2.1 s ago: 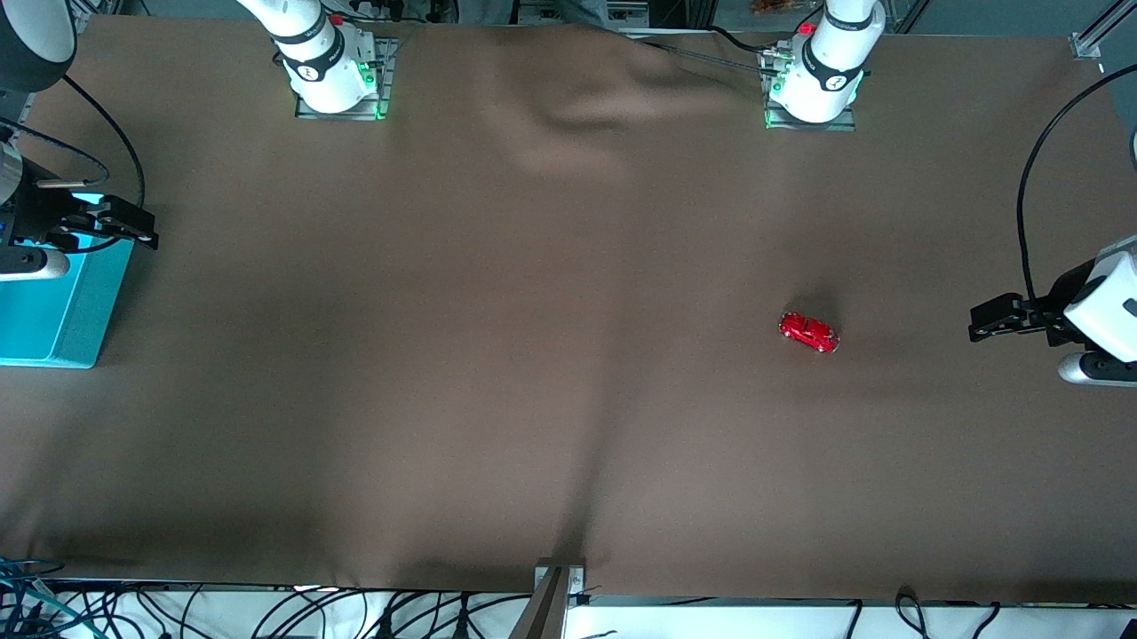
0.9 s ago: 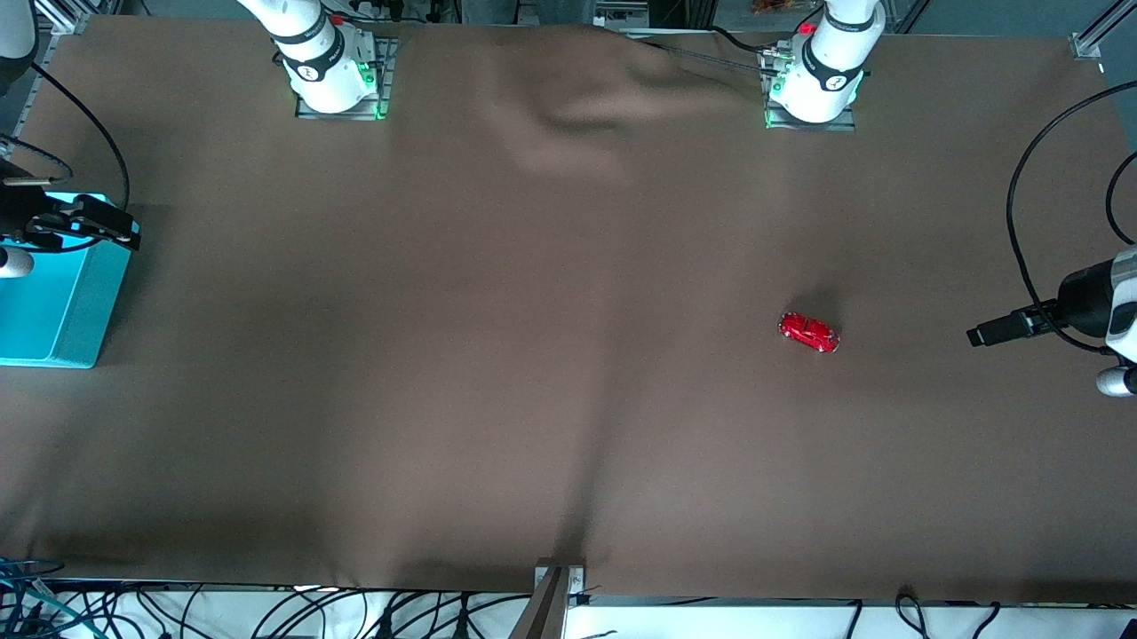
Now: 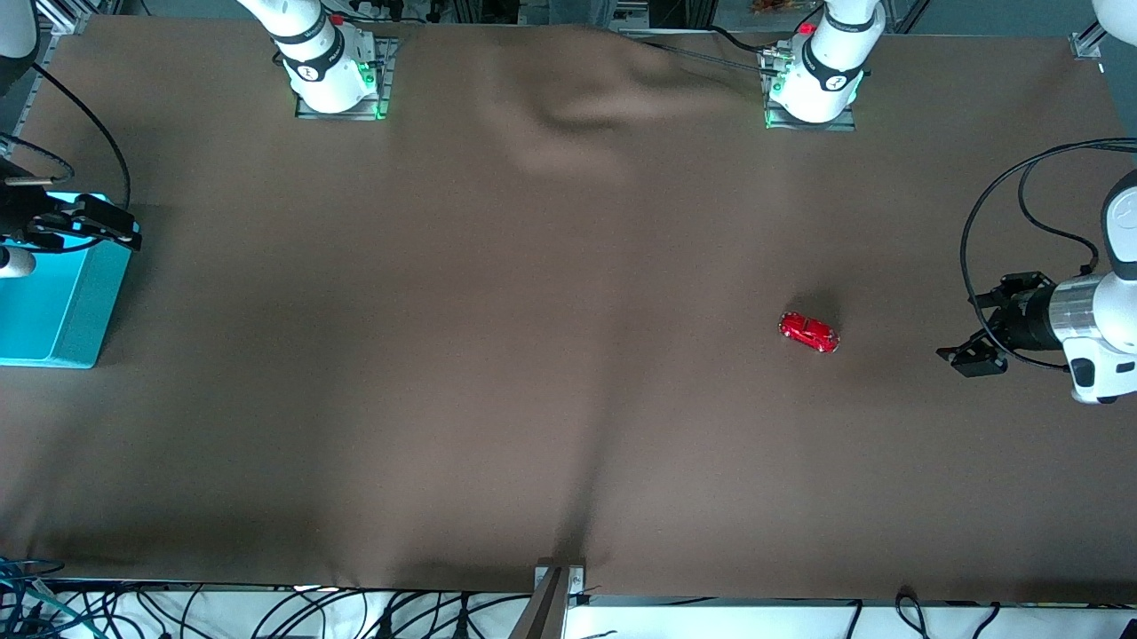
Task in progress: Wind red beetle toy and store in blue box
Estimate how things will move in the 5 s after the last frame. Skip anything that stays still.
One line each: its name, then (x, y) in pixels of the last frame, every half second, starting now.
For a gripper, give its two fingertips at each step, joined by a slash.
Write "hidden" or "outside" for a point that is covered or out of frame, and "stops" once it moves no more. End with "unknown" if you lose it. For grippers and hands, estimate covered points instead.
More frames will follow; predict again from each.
red beetle toy car: (810, 332) (810, 332) (810, 332) (810, 332) (810, 332) (810, 332) (811, 332) (826, 334) (833, 332) (850, 332) (874, 332)
robot's left gripper: (942, 353)/(971, 305) (883, 359)/(903, 310) (842, 355)/(858, 308) (823, 354)/(834, 309) (810, 352)/(820, 309) (807, 354)/(817, 311) (806, 346)/(810, 324) (824, 347)/(826, 325) (833, 346)/(833, 324) (846, 346)/(846, 324) (877, 345)/(877, 323)

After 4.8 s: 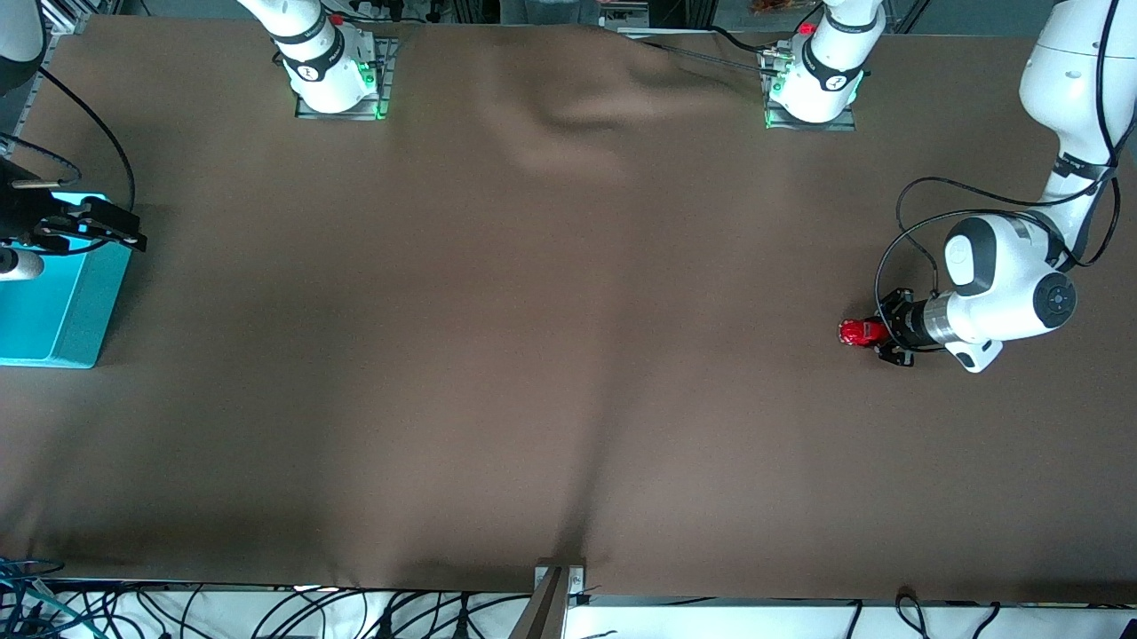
red beetle toy car: (869, 332) (883, 332) (895, 334) (906, 335) (913, 335) (918, 337) (918, 336) (916, 335) (857, 331) (707, 322) (541, 315)
robot's left gripper: (869, 346)/(869, 324) (884, 346)/(885, 324) (897, 347)/(896, 325) (908, 349)/(908, 327) (914, 349)/(914, 327) (920, 350)/(918, 328) (919, 351)/(918, 324) (917, 353)/(915, 321) (921, 360)/(919, 323) (918, 364)/(917, 323) (950, 406)/(945, 357)

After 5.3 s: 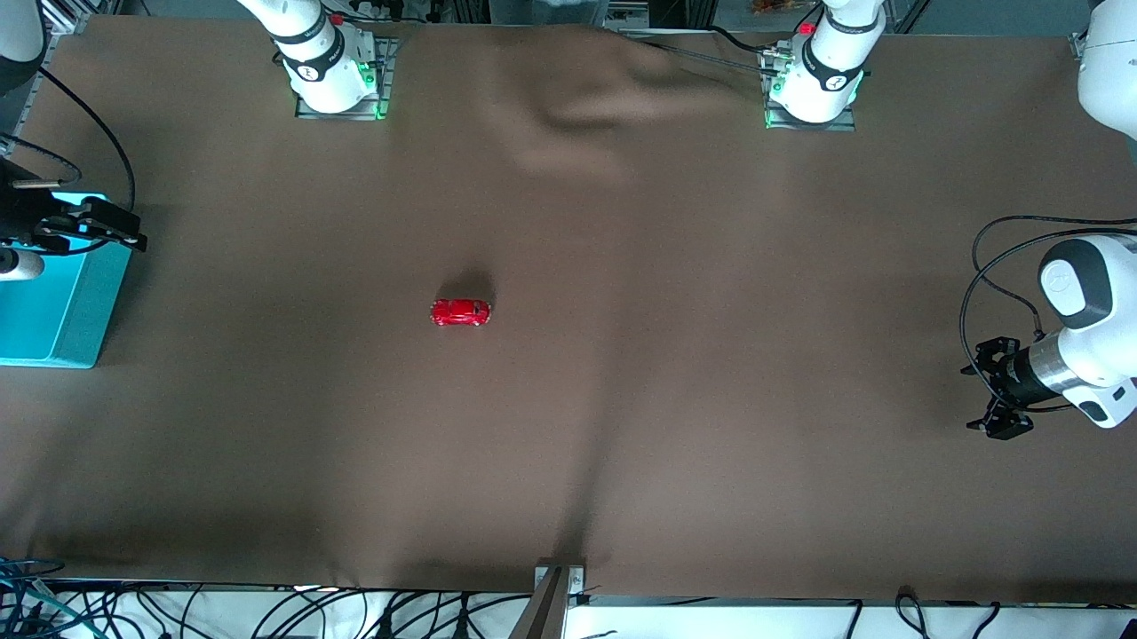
red beetle toy car: (460, 312) (396, 312) stops
robot's left gripper: (972, 426)/(966, 376) (991, 421)/(1005, 373) (1030, 404)/(1067, 367) (1062, 384)/(1118, 361) (1078, 331)/outside (1089, 317)/outside (1094, 318)/outside (1088, 321)/outside (1096, 321)/outside (1089, 323)/outside (1087, 323)/outside
robot's right gripper: (70, 248)/(140, 245) (70, 248)/(140, 245) (70, 248)/(140, 245) (70, 248)/(140, 245) (71, 249)/(141, 245) (80, 255)/(150, 250) (87, 263)/(157, 258) (74, 264)/(143, 263) (86, 277)/(152, 278) (114, 304)/(174, 310) (148, 314)/(203, 321)

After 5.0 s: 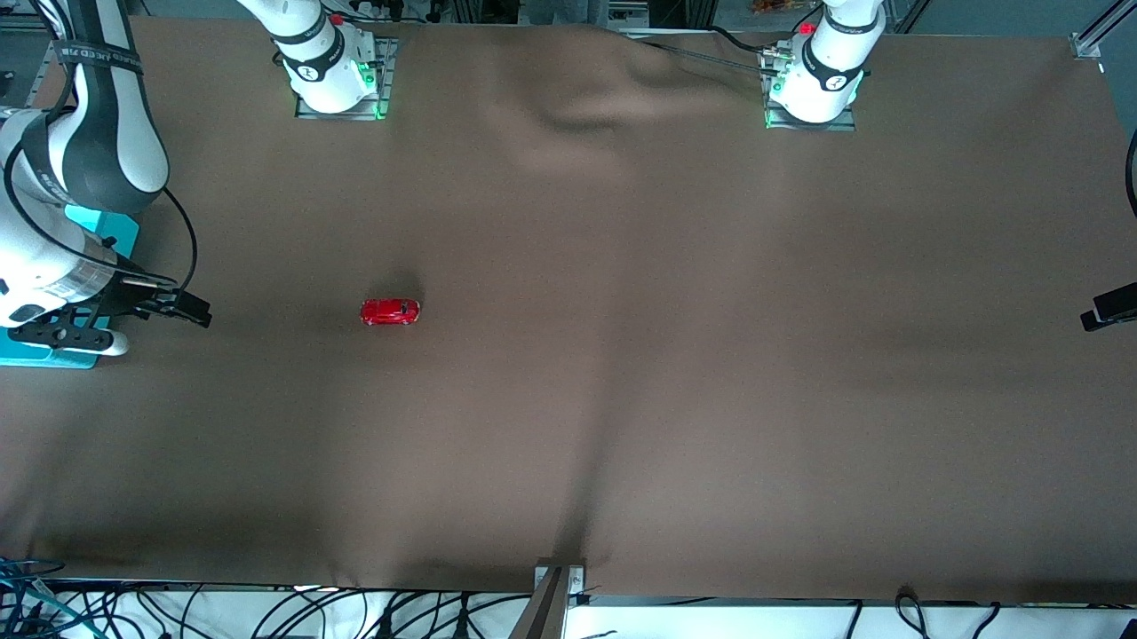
robot's left gripper: (1087, 323)/outside (1087, 323)/outside (1102, 319)/outside (1102, 319)/outside (1096, 321)/outside (1102, 320)/outside (1106, 319)/outside (1130, 314)/outside (1122, 311)/outside (1123, 311)/outside (1131, 308)/outside
robot's right gripper: (149, 314)/(203, 321) (179, 309)/(227, 326) (245, 300)/(281, 329) (295, 296)/(317, 335) (345, 298)/(353, 342) (364, 297)/(368, 341) (383, 292)/(385, 336) (391, 301)/(391, 328) (391, 305)/(391, 326) (385, 307)/(387, 327) (377, 309)/(380, 329)

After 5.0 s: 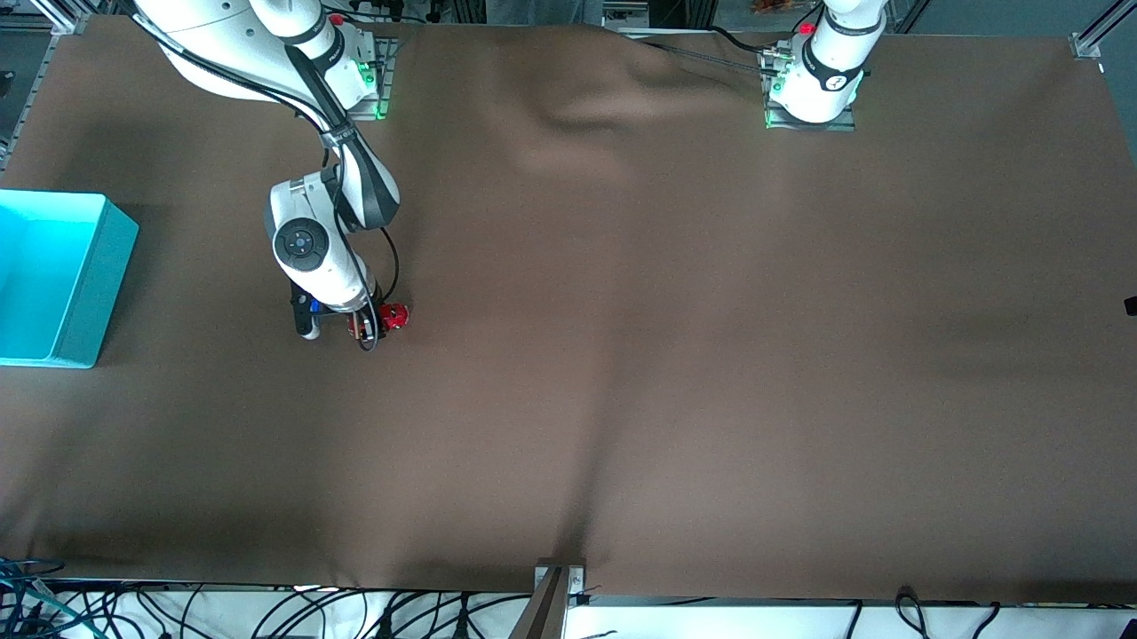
red beetle toy car: (380, 319) (359, 319) (319, 312) (261, 306) (192, 302) (120, 288) (54, 265) (10, 247) (13, 252) (28, 260) (39, 264)
robot's right gripper: (377, 309)/(380, 329) (358, 309)/(363, 329) (317, 301)/(328, 319) (256, 296)/(274, 310) (179, 293)/(202, 302) (108, 280)/(134, 286) (37, 257)/(66, 261) outside/(27, 238) (1, 246)/(29, 246) (20, 253)/(46, 253) (16, 258)/(58, 257)

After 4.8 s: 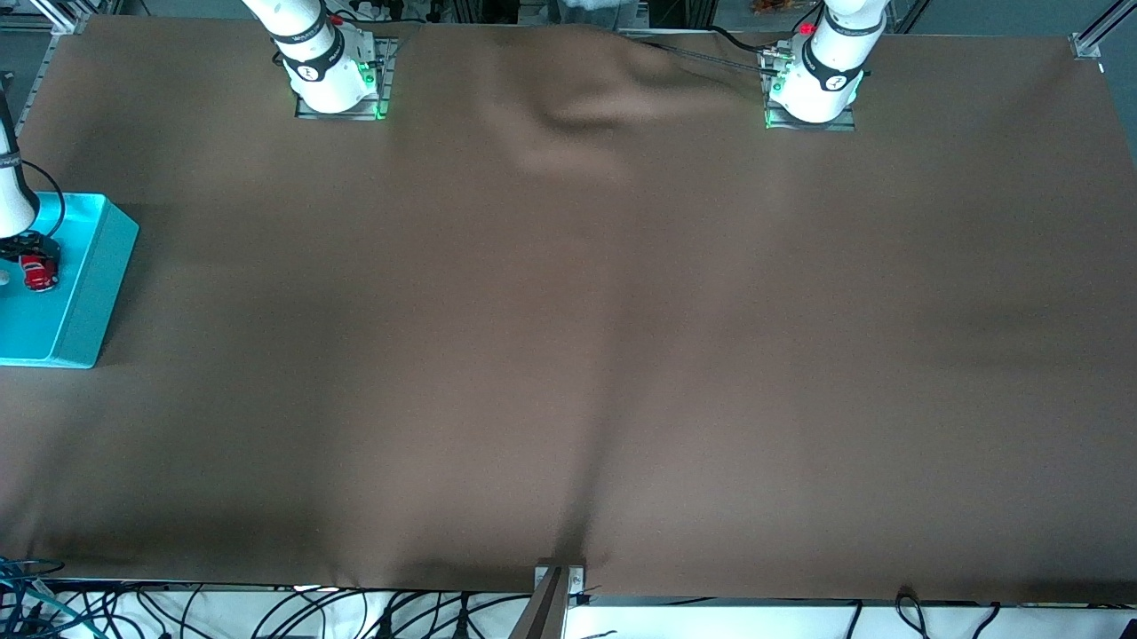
robot's right gripper: (21, 257)/(55, 256) (9, 261)/(60, 260) (0, 266)/(54, 264) outside/(27, 257) outside/(6, 233) outside outside outside outside outside/(34, 105) (34, 127)/(111, 120)

